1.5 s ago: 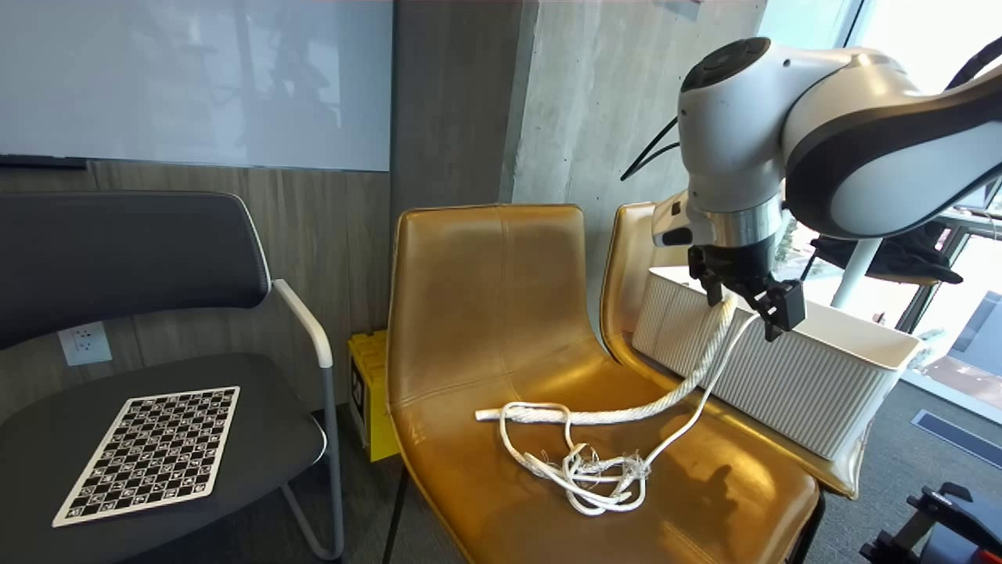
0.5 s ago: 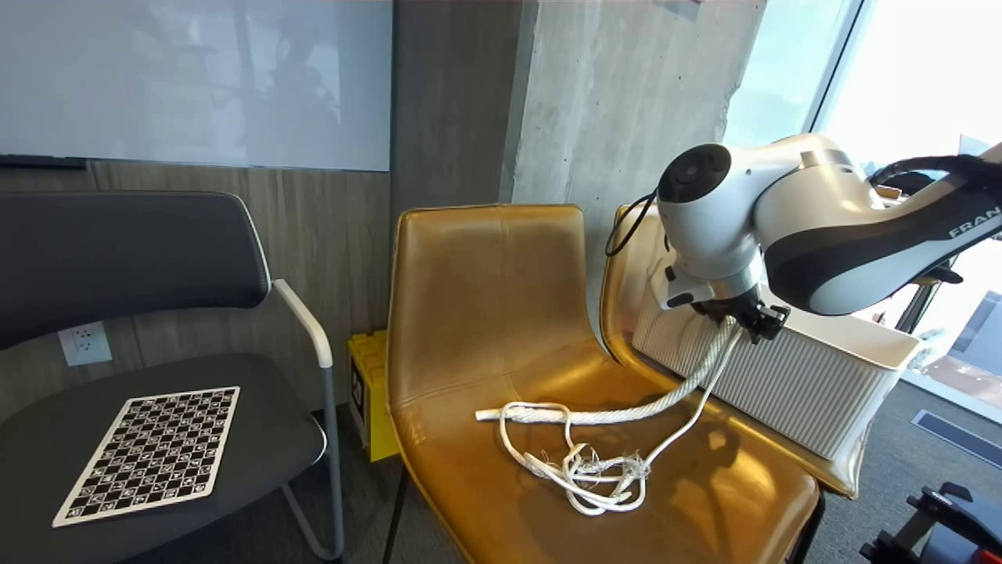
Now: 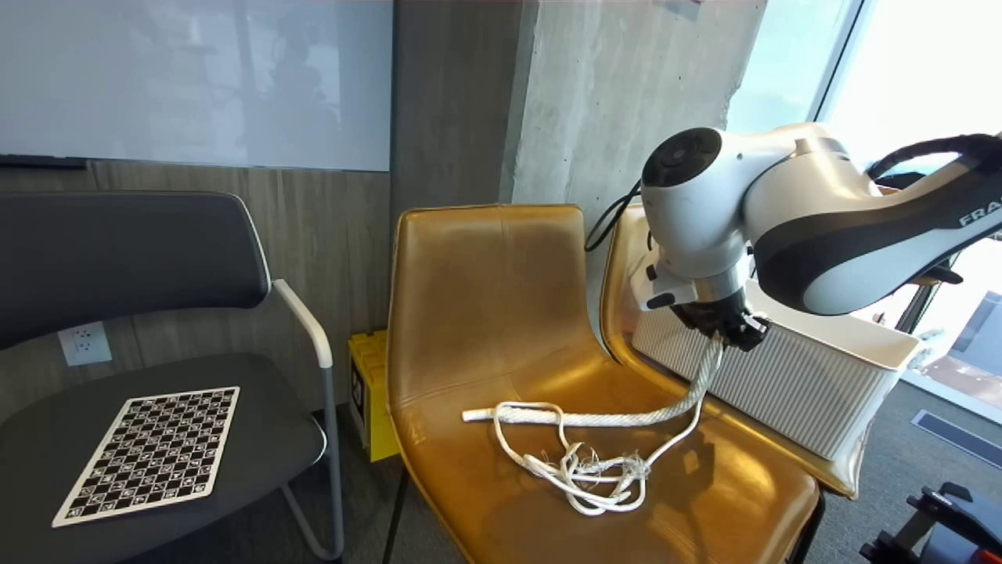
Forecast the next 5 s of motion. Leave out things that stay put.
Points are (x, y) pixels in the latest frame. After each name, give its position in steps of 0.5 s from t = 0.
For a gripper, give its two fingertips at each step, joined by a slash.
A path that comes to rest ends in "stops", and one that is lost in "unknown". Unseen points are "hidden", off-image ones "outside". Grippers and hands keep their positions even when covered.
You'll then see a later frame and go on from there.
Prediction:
thick twisted white rope: (623, 395) (594, 406) (564, 417) (516, 436) (474, 450) (454, 457) (517, 414) (547, 408) (530, 418) stops
thin white cord: (601, 454) (602, 452) (603, 450) (586, 460) (559, 459) (542, 461) (574, 455) stops
gripper: (719, 342)/(725, 345) (684, 360)/(691, 364) (615, 371)/(623, 376) (526, 394)/(533, 400) (474, 399)/(479, 406) (440, 425)/(445, 432) (553, 352)/(556, 355) (602, 345)/(614, 356) (653, 290)/(698, 311) (719, 303)/(777, 323) (733, 318)/(786, 338)

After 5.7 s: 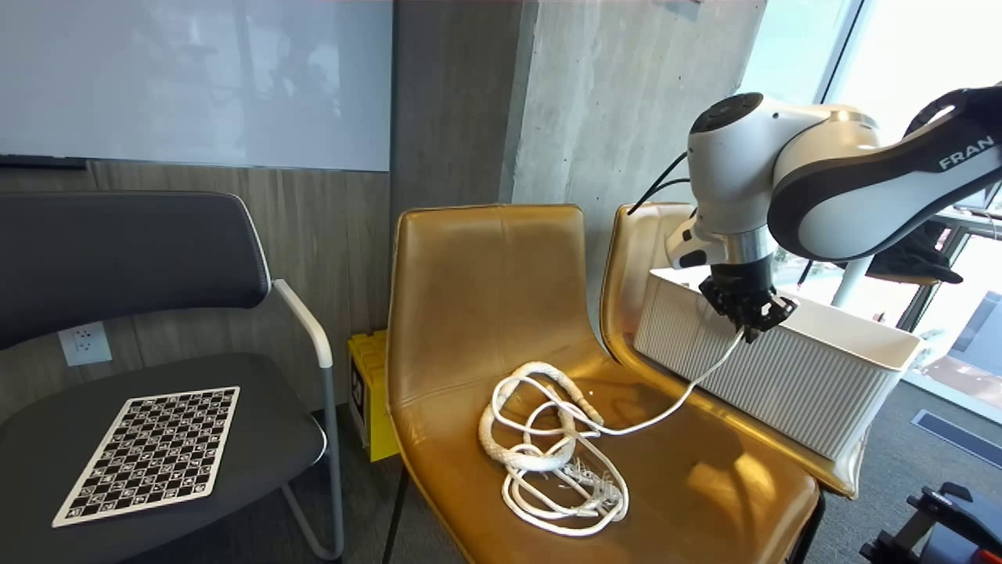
gripper: (743, 334)/(752, 338) (704, 335)/(707, 336) (626, 379)/(629, 381) (569, 426)/(572, 428) (563, 403)/(566, 406) (578, 338)/(609, 360) (650, 266)/(707, 295) (766, 248)/(834, 277) (788, 242)/(859, 272) (776, 244)/(835, 269) (729, 258)/(773, 280)

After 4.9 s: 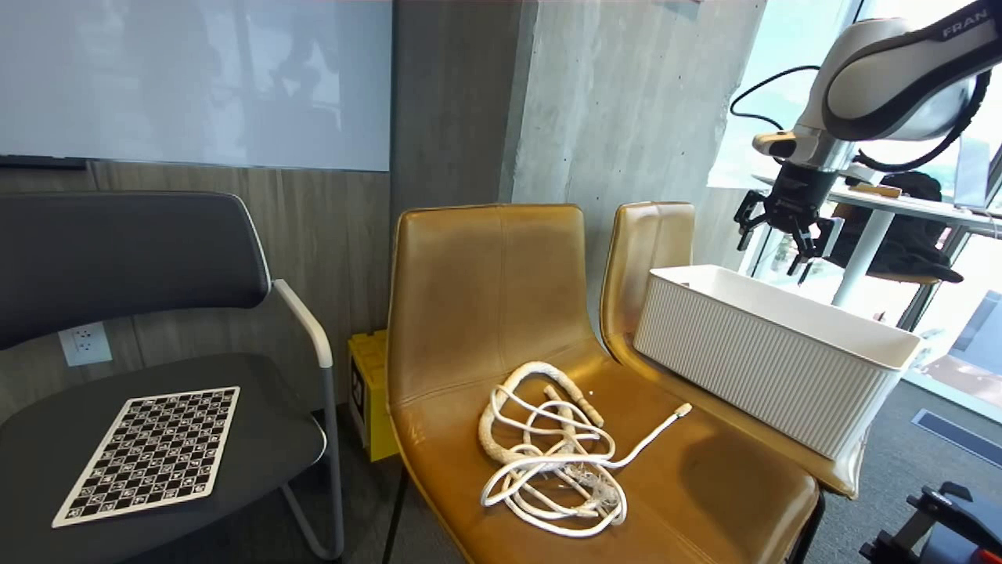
thick braided white rope: hidden hidden hidden hidden hidden hidden hidden (697, 301) (659, 274) (621, 246) (526, 286)
gripper: (742, 253)/(789, 275) (714, 273)/(751, 294) (705, 298)/(741, 316) (695, 322)/(730, 340) (694, 341)/(726, 358) (701, 345)/(712, 351) (703, 337)/(706, 339) (684, 263)/(688, 265) (651, 203)/(654, 206) (602, 174)/(606, 178) (509, 188)/(514, 194)

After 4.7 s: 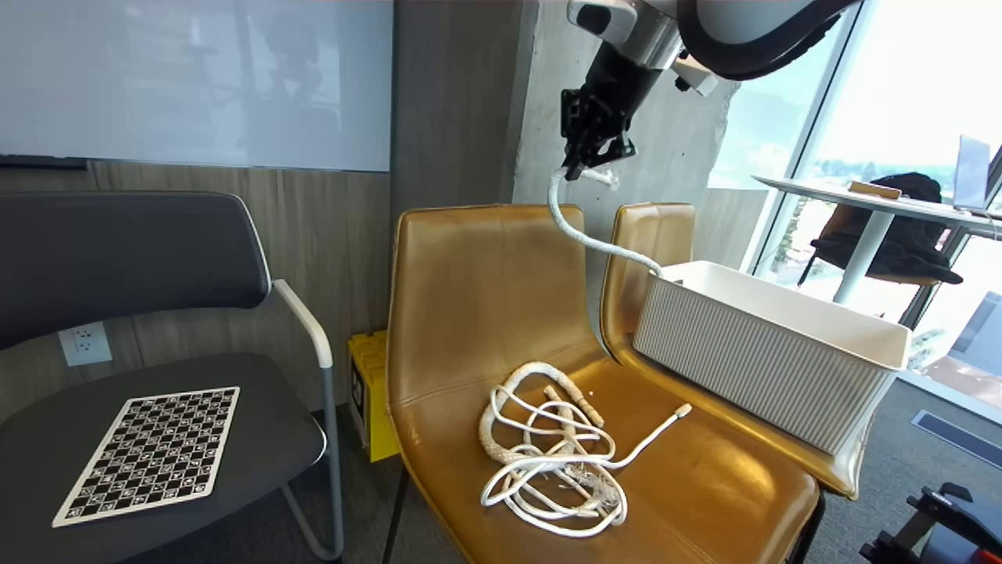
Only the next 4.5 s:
thick twisted white rope: (531, 420) (531, 420) (521, 421) (507, 421) stops
thin white cord: (565, 467) (565, 467) (555, 468) (542, 468) stops
thick braided white rope: (603, 233) (458, 332) (430, 397) (460, 440) (510, 411) (548, 394) (552, 423) (546, 477) (553, 493) (553, 493)
gripper: (566, 173)/(570, 178) (448, 219)/(453, 226) (384, 382)/(389, 396) (527, 357)/(532, 368) (598, 336)/(603, 345) (659, 270)/(663, 275) (648, 348)/(651, 353) (651, 366)/(668, 386) (631, 325)/(684, 370) (635, 320)/(694, 364)

